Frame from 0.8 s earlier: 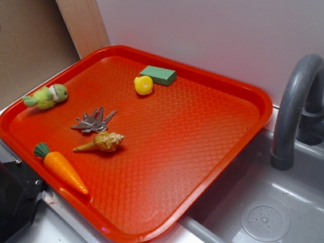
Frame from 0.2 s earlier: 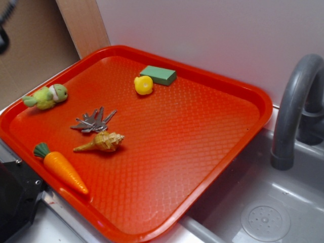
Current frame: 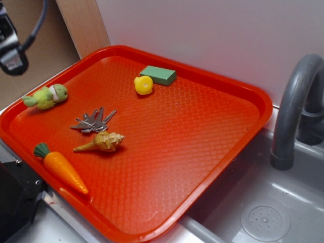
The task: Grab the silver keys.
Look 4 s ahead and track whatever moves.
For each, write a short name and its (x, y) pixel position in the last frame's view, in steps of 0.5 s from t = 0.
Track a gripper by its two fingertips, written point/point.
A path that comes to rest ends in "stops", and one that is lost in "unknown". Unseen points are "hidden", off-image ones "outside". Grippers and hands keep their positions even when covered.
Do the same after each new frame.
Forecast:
silver keys: (94, 121) (94, 121) (94, 121) (94, 121) (95, 121) (95, 121) (95, 121) (95, 122) (88, 117)
tan conch seashell: (103, 142) (103, 142) (103, 142) (101, 147) (101, 149) (101, 149) (101, 149) (102, 148) (104, 146)
robot's right gripper: (13, 38)/(23, 61) (52, 69)/(45, 99) (84, 100)/(72, 128) (78, 122)/(59, 153) (86, 112)/(75, 142) (84, 103)/(75, 134) (92, 108)/(85, 139) (94, 118)/(88, 142) (94, 121)/(91, 132)

